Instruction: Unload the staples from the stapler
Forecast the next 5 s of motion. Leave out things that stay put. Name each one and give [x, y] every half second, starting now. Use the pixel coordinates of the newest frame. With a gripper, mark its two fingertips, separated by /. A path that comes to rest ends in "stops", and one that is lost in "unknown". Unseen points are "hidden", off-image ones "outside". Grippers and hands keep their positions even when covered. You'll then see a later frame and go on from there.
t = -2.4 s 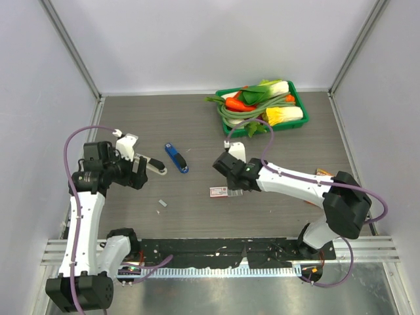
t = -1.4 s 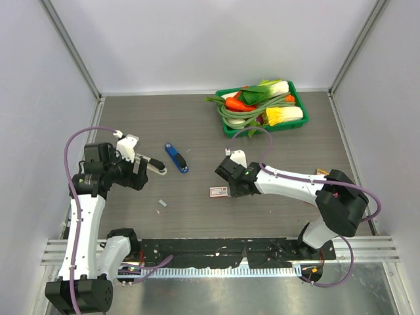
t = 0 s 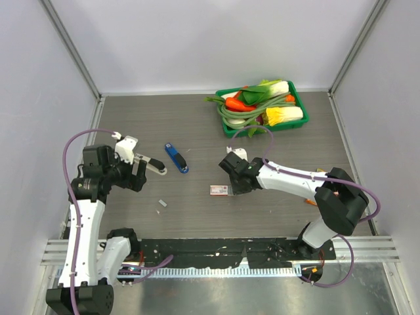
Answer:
robot's left gripper: [125, 171]/[146, 179] [127, 171]/[147, 179] [130, 170]/[149, 178] [130, 171]/[149, 180] [129, 173]/[149, 181] [129, 173]/[148, 181] [128, 172]/[148, 181] [128, 172]/[148, 181] [127, 172]/[147, 181] [127, 173]/[147, 182] [137, 174]/[155, 184]
robot's right gripper: [238, 191]/[240, 191] [241, 191]/[243, 190] [240, 194]/[242, 193] [238, 194]/[240, 193] [235, 193]/[238, 192] [237, 193]/[239, 192] [235, 192]/[237, 191] [234, 192]/[237, 191] [232, 193]/[234, 193] [229, 194]/[232, 193] [228, 193]/[231, 192]

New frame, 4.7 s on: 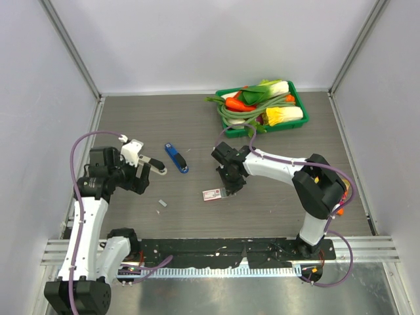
robot's left gripper: [129, 173]/[149, 182] [143, 172]/[160, 184] [150, 171]/[167, 183] [156, 171]/[172, 185] [157, 171]/[173, 185] [170, 172]/[183, 188] [195, 175]/[204, 193] [206, 182]/[215, 200] [164, 152]/[180, 166] [118, 163]/[139, 164] [117, 165]/[138, 166]
robot's right gripper: [228, 195]/[231, 194] [228, 192]/[231, 191] [234, 195]/[237, 194] [236, 196]/[238, 195] [236, 196]/[238, 195] [247, 188]/[250, 187] [249, 191]/[252, 191] [248, 184]/[254, 184] [231, 179]/[239, 177] [168, 197]/[176, 189] [160, 202]/[167, 193]

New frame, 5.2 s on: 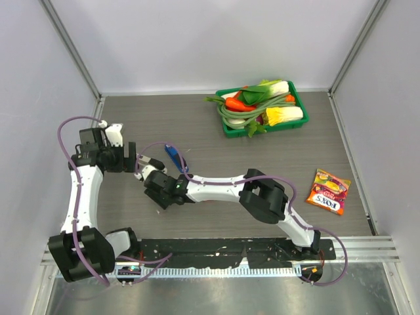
robot's right gripper: [161, 202]/[168, 194] [161, 205]/[166, 198] [162, 205]/[166, 201] [163, 204]/[165, 203] [193, 197]/[194, 195] [221, 187]/[223, 186] [228, 189]/[230, 188] [227, 191]/[228, 190] stops

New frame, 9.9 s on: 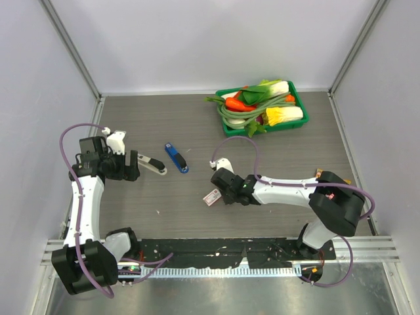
robot's right gripper: [226, 197]/[229, 194] [229, 196]/[230, 195] [237, 191]/[238, 190] [230, 189]/[232, 188] [228, 192]/[229, 190] [224, 197]/[228, 193] [223, 194]/[227, 190] [223, 194]/[227, 190] [224, 196]/[229, 192] [226, 197]/[230, 194] [229, 193]/[231, 192]

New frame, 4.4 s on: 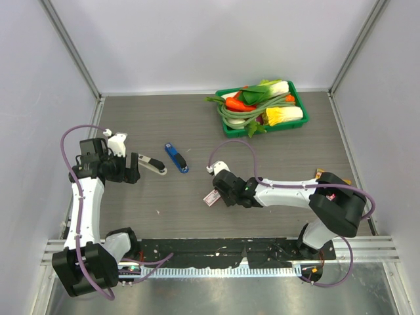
red and white staple box with tray: [217, 193] [217, 193] [217, 193] [217, 193] [217, 193] [217, 193] [217, 193] [217, 193] [218, 197] [215, 204] [215, 205]
robot's left gripper: [118, 173]/[139, 176] [118, 173]/[139, 176] [125, 172]/[144, 176] [186, 166]/[202, 177] [212, 175]/[227, 188] [214, 180]/[227, 191] [213, 185]/[226, 196] [214, 188]/[224, 197] [218, 193]/[223, 200] [213, 199]/[217, 211] [210, 187]/[216, 207]
robot's right gripper: [226, 198]/[230, 194] [228, 194]/[230, 193] [227, 182]/[229, 181] [243, 167]/[246, 167] [255, 167]/[258, 166] [257, 166]/[260, 166] [258, 165]/[261, 165] [259, 165]/[261, 164] [258, 164]/[261, 164] [258, 165]/[261, 165] [253, 173]/[256, 172]

